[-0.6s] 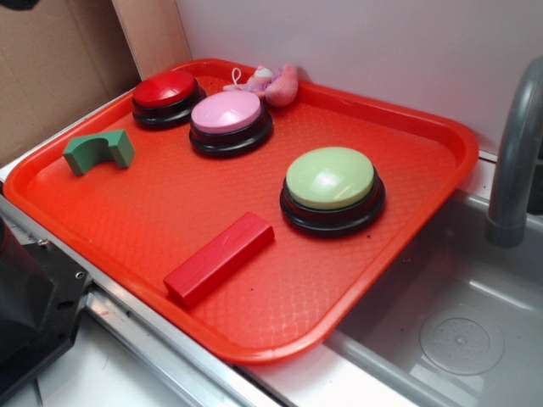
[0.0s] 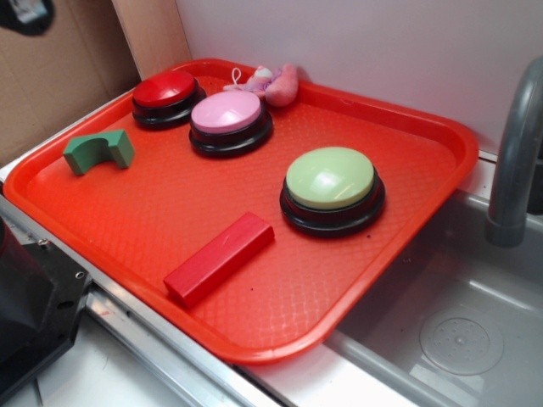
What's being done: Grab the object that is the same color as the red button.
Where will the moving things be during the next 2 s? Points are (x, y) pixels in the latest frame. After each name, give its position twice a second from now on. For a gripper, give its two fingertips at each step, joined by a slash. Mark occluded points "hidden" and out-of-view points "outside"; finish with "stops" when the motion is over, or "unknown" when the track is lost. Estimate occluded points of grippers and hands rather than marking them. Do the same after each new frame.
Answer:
robot's right gripper: (2, 12)/(43, 25) (75, 88)/(125, 101) (146, 156)/(205, 169) (197, 207)/(257, 231) (218, 241)/(273, 267)

